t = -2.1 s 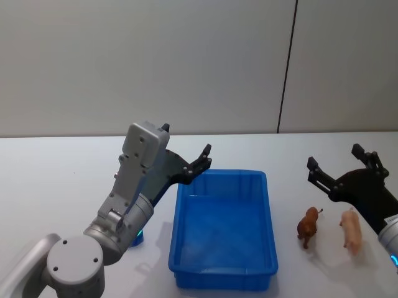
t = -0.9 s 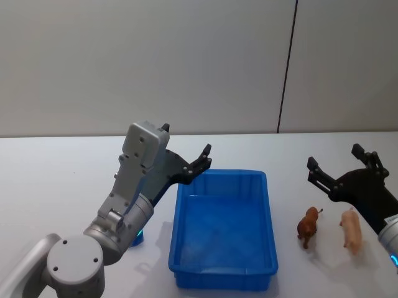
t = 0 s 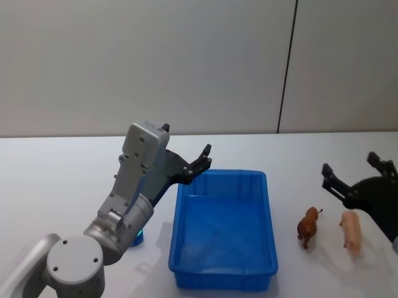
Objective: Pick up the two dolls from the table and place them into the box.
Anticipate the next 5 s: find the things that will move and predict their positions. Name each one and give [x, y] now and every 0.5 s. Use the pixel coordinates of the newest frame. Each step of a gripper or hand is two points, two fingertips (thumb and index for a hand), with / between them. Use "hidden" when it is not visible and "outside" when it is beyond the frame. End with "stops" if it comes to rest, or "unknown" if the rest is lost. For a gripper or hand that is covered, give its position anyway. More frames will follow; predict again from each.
pink toy pig: [351, 231] [351, 231] [351, 231] [351, 231] [351, 231] [351, 225] [350, 221] [349, 221] [348, 210] [338, 185] [315, 164]
right robot hand: [326, 165]/[371, 154] [357, 184]/[397, 176] [348, 199]/[392, 196] [336, 208]/[379, 207] [330, 212]/[372, 212] [329, 215]/[366, 217] [330, 219]/[361, 221] [334, 219]/[359, 223] [333, 207]/[358, 211] [322, 181]/[349, 185] [297, 162]/[326, 164]
robot's right gripper: [327, 171]/[370, 159] [357, 190]/outside [347, 204]/[389, 200] [336, 213]/[376, 211] [330, 216]/[368, 216] [326, 220]/[364, 221] [331, 224]/[355, 225] [336, 224]/[350, 224] [334, 211]/[349, 211] [324, 183]/[338, 182] [297, 163]/[311, 161]

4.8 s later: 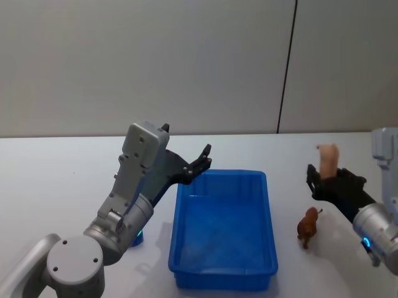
pink toy pig: [328, 169] [296, 156] [256, 161] [235, 176] [207, 212] stops
right robot hand: [310, 166]/[338, 169] [277, 156]/[307, 158] [237, 165]/[267, 163] [224, 171]/[254, 168] [234, 167]/[264, 159] [240, 160]/[274, 150] [272, 141]/[309, 135] [290, 153]/[327, 149] [306, 169]/[345, 166] [318, 201]/[359, 197] [318, 203]/[358, 201]
robot's right gripper: [310, 170]/[325, 167] [277, 161]/[290, 157] [237, 169]/[249, 165] [224, 175]/[237, 171] [236, 171]/[263, 162] [241, 163]/[274, 153] [274, 145]/[308, 138] [295, 150]/[330, 145] [309, 175]/[345, 171] [319, 205]/[357, 201] [319, 208]/[356, 204]

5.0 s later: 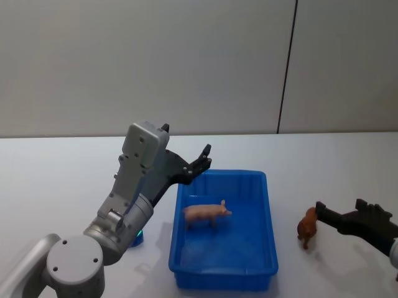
brown toy lion: [308, 226] [308, 226] [308, 226] [308, 226] [308, 226] [306, 225] [300, 228] [292, 233] stops
right robot hand: [318, 203]/[358, 201] [316, 191]/[356, 194] [312, 194]/[354, 199] [308, 199]/[350, 204] [304, 206]/[346, 209] [299, 210]/[340, 214] [294, 215]/[334, 217] [289, 220]/[328, 221] [288, 223]/[320, 224] [287, 226]/[311, 227] [286, 228]/[303, 229]
robot's right gripper: [319, 208]/[356, 204] [316, 194]/[354, 197] [310, 197]/[348, 201] [310, 204]/[348, 207] [305, 209]/[343, 212] [301, 215]/[338, 217] [295, 220]/[332, 222] [290, 222]/[326, 224] [284, 227]/[319, 229] [282, 231]/[313, 232] [287, 232]/[305, 233]

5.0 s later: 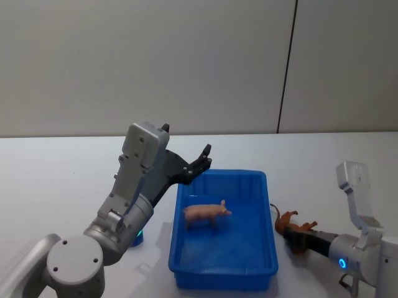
brown toy lion: [294, 232] [298, 219] [310, 189] [313, 155] [291, 151] [266, 176] [246, 215] [228, 229] stops
right robot hand: [286, 228]/[303, 229] [291, 218]/[310, 218] [303, 188]/[323, 190] [306, 155]/[328, 158] [285, 151]/[307, 154] [261, 178]/[283, 176] [245, 196]/[268, 191] [235, 201]/[270, 194] [236, 185]/[271, 179] [255, 173]/[291, 170] [274, 161]/[311, 160]
robot's right gripper: [287, 232]/[305, 233] [292, 221]/[308, 222] [307, 188]/[325, 190] [311, 154]/[328, 155] [286, 152]/[302, 152] [261, 180]/[277, 178] [246, 197]/[267, 194] [236, 202]/[269, 197] [237, 186]/[270, 182] [263, 161]/[295, 161] [268, 160]/[301, 160]

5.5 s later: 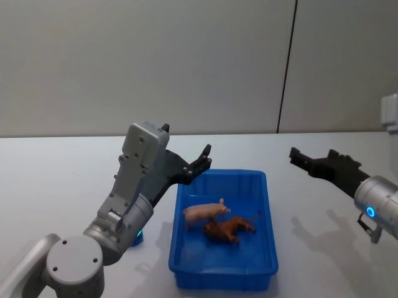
left robot hand: [209, 145]/[166, 125] [188, 159]/[146, 139] [167, 172]/[125, 153] [155, 204]/[116, 186] [151, 217]/[114, 200] [149, 225]/[113, 208] [148, 231]/[113, 215] [150, 230]/[116, 214] [152, 229]/[119, 214] [152, 227]/[122, 213] [145, 225]/[124, 215]
right robot hand: [293, 150]/[331, 151] [303, 147]/[342, 149] [312, 145]/[353, 147] stops
robot's left gripper: [167, 125]/[207, 146] [149, 130]/[189, 149] [125, 153]/[164, 172] [116, 187]/[153, 206] [105, 210]/[141, 228] [108, 215]/[142, 232] [113, 215]/[147, 230] [122, 210]/[154, 224] [124, 211]/[155, 226] [120, 213]/[151, 228] [122, 215]/[144, 225]
robot's right gripper: [294, 153]/[329, 154] [308, 149]/[345, 151] [312, 148]/[350, 150] stops

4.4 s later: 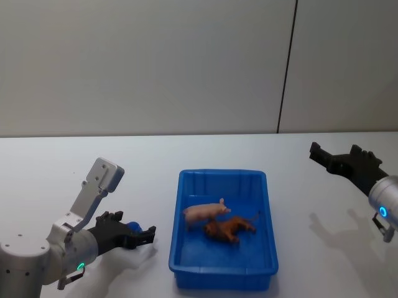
round blue toy: [130, 234] [128, 232] [126, 230] [124, 223] [124, 185] [141, 150] [175, 143] [198, 160] [207, 193] [200, 253] [198, 257]
left robot hand: [154, 228]/[121, 213] [147, 225]/[124, 215] [140, 222]/[126, 215] [136, 214]/[125, 209] [135, 175]/[125, 171] [152, 139]/[143, 136] [184, 132]/[175, 128] [207, 149]/[199, 145] [222, 171]/[213, 165] [229, 177]/[210, 164] [218, 159]/[192, 147]
robot's left gripper: [121, 213]/[152, 228] [121, 214]/[146, 226] [126, 217]/[138, 223] [125, 209]/[134, 213] [122, 174]/[129, 176] [142, 132]/[149, 134] [179, 125]/[186, 127] [205, 154]/[211, 157] [215, 167]/[222, 172] [213, 167]/[232, 181] [202, 155]/[231, 174]

